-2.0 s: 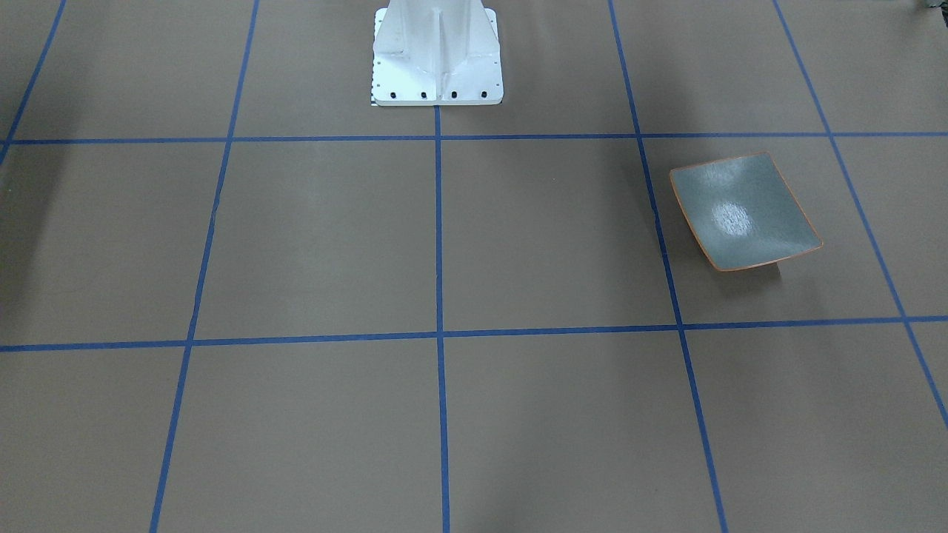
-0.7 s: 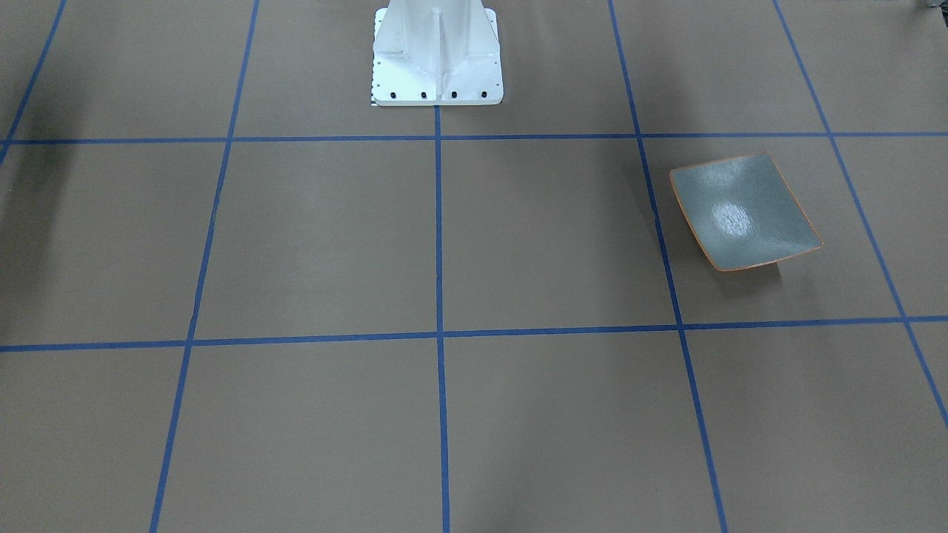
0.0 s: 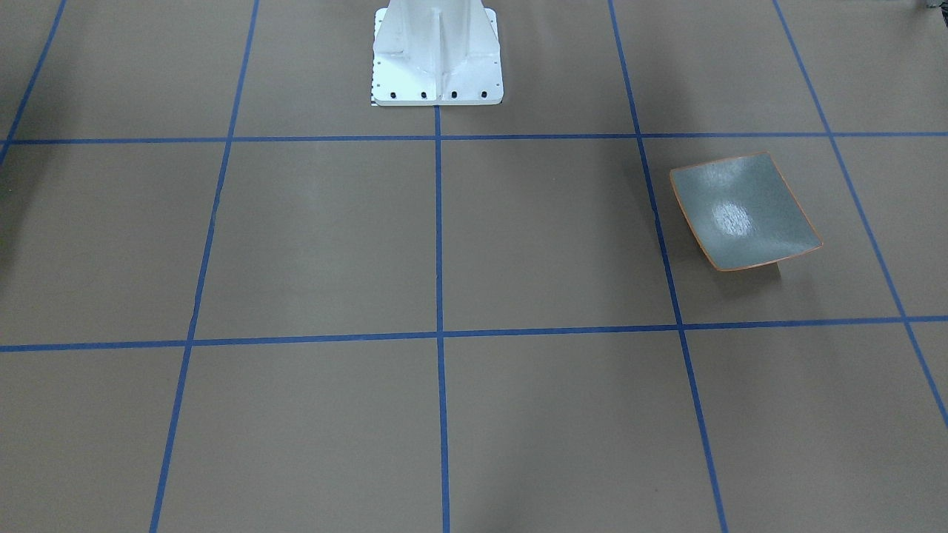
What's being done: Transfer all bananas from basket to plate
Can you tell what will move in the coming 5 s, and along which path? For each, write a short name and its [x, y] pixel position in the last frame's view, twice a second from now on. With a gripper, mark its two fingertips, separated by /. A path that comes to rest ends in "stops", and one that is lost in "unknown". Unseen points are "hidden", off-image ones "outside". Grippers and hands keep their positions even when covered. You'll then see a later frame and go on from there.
yellow banana: hidden hidden hidden hidden hidden hidden [6, 365] [167, 328] [289, 288] [411, 247] [482, 225]
robot's left gripper: outside outside outside outside outside outside outside outside outside/[896, 180] [835, 196]/[796, 196] [719, 183]/[684, 191]
robot's right gripper: outside outside outside outside outside outside [4, 322]/outside [203, 314]/[173, 332] [346, 272]/[319, 288] [442, 220]/[416, 235] [484, 204]/[460, 218]

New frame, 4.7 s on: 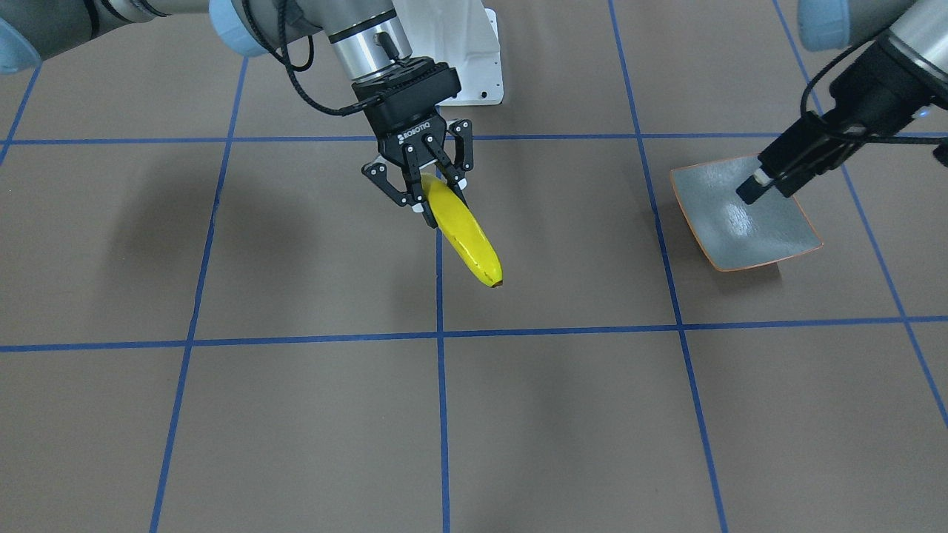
yellow banana: [461, 231] [497, 221] [527, 210] [540, 195] [552, 181] [552, 179] [572, 178] [638, 181] [704, 183] [725, 192] [730, 203]
robot's left gripper: [782, 193]/[746, 197] [681, 179]/[645, 189] [611, 176]/[572, 189] [593, 176]/[552, 189] [576, 180]/[535, 192] [560, 188]/[541, 193] [569, 189]/[550, 195] [629, 191]/[612, 196] [714, 198]/[695, 201] [768, 196]/[747, 198] [783, 200]/[760, 204]
robot's right gripper: [462, 210]/[436, 225] [502, 203]/[479, 217] [526, 190]/[504, 201] [542, 171]/[521, 182] [547, 163]/[526, 174] [549, 159]/[527, 171] [553, 135]/[507, 164] [462, 201]/[402, 238] [334, 256]/[263, 294] [237, 281]/[159, 320] [206, 286]/[128, 325]

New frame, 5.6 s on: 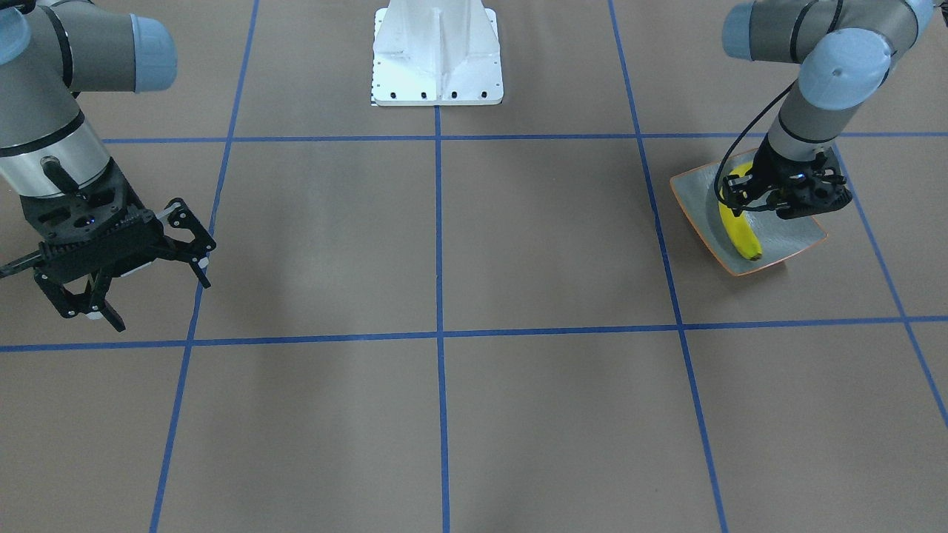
yellow banana: [736, 216] [743, 212] [749, 208] stops
robot's left gripper: [766, 208]/[733, 214] [772, 214]/[721, 221] [761, 211]/[705, 216] [757, 211]/[701, 216] [750, 211]/[693, 214] [745, 211]/[687, 213] stops
robot's right gripper: [204, 286]/[126, 326] [196, 285]/[118, 324] [72, 280]/outside outside outside outside outside outside outside outside outside

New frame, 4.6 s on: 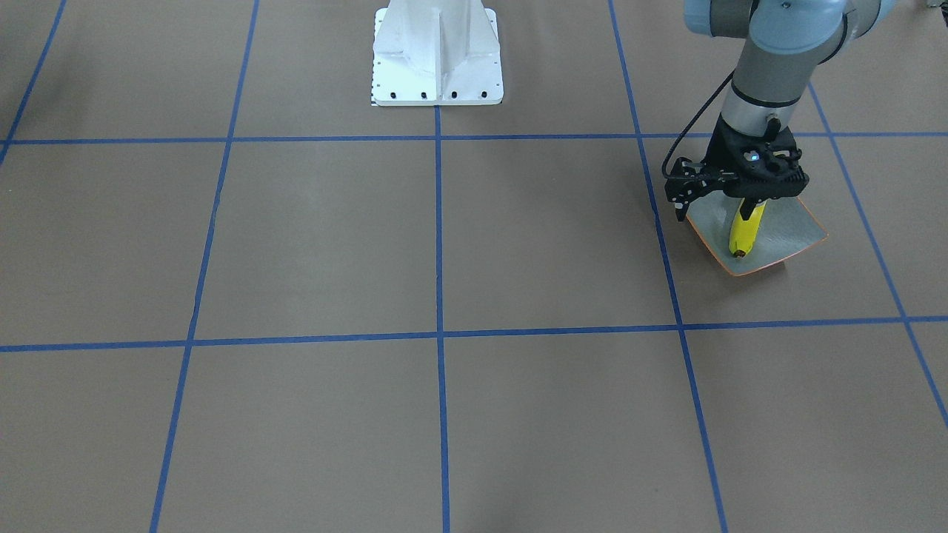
yellow banana: hidden hidden hidden hidden hidden hidden hidden hidden hidden [434, 212] [453, 195]
robot's left gripper: [740, 217]/[681, 217] [741, 217]/[682, 218] [740, 218]/[680, 218] [738, 217]/[679, 217] [728, 216]/[669, 215] [706, 219]/[646, 215] [665, 215]/[604, 207] [612, 194]/[551, 186] [569, 175]/[514, 162] [543, 162]/[496, 145] [533, 158]/[490, 141]
robot's right gripper: outside outside outside outside outside outside outside [81, 276]/[48, 295] [307, 248]/[281, 268] [403, 188]/[382, 210] [465, 137]/[447, 161]

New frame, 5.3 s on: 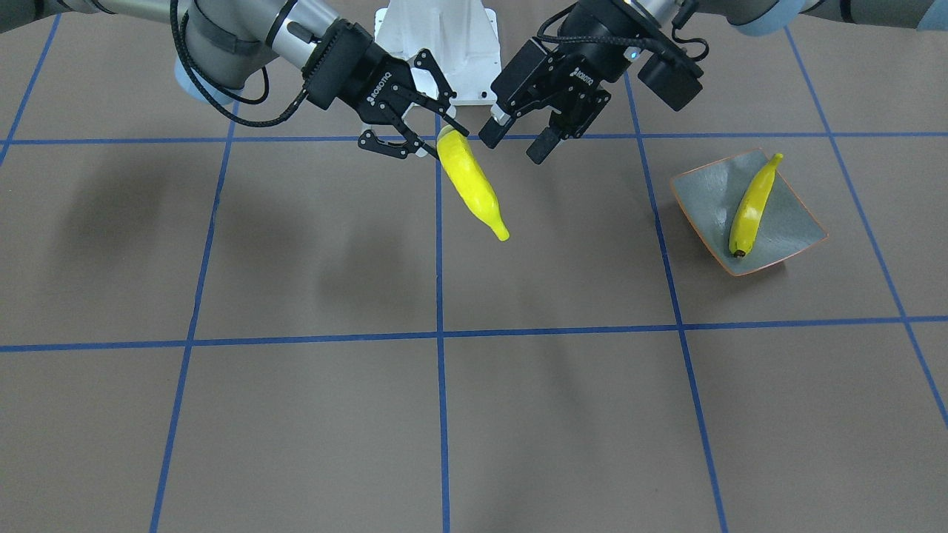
yellow banana: [470, 179] [485, 169] [501, 158] [515, 156] [551, 168] [645, 191] [738, 213] [760, 222] [756, 220] [736, 213] [733, 211]
robot's left gripper: [531, 159]/[489, 142] [522, 159]/[480, 141] [506, 160]/[473, 144] [494, 168]/[475, 159] [527, 187]/[511, 181] [629, 220]/[613, 219] [728, 230]/[711, 232] [761, 237]/[741, 240] [751, 236]/[725, 238] [764, 225]/[714, 226] [763, 221]/[712, 220]
robot's right gripper: [479, 120]/[462, 145] [498, 103]/[481, 129] [505, 99]/[488, 126] [506, 91]/[477, 135] [470, 127]/[422, 182] [334, 228]/[272, 266] [228, 270]/[158, 305] [180, 289]/[107, 324] [175, 292]/[102, 327] [140, 294]/[65, 329] [5, 295]/outside

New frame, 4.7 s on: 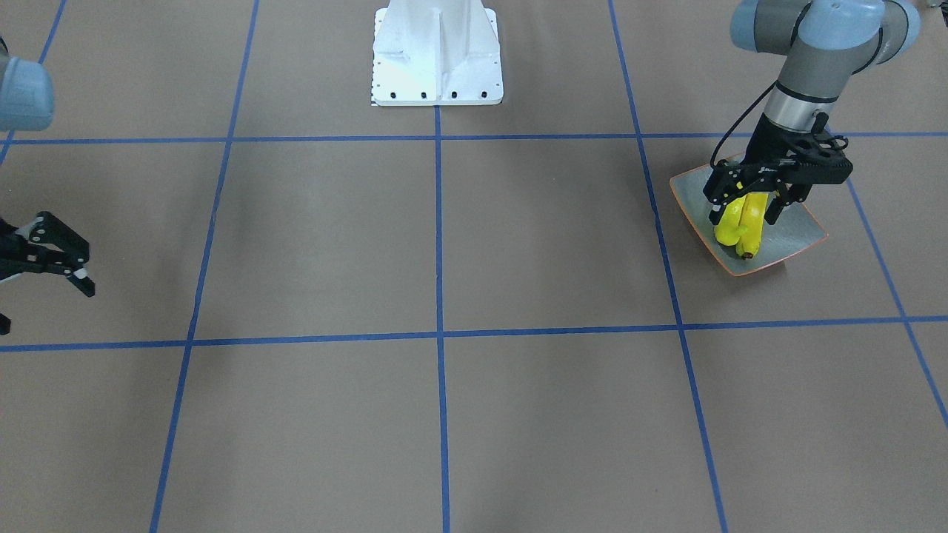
robot's left gripper: [764, 223]/[713, 222] [762, 222]/[710, 220] [758, 223]/[707, 221] [756, 224]/[704, 221] [756, 224]/[704, 221] [756, 223]/[703, 220] [755, 224]/[703, 221] [754, 224]/[702, 221] [753, 223]/[702, 220] [753, 224]/[701, 220] [732, 228]/[681, 224]
robot's right gripper: [92, 294]/[14, 329] outside outside outside outside outside outside outside outside outside outside

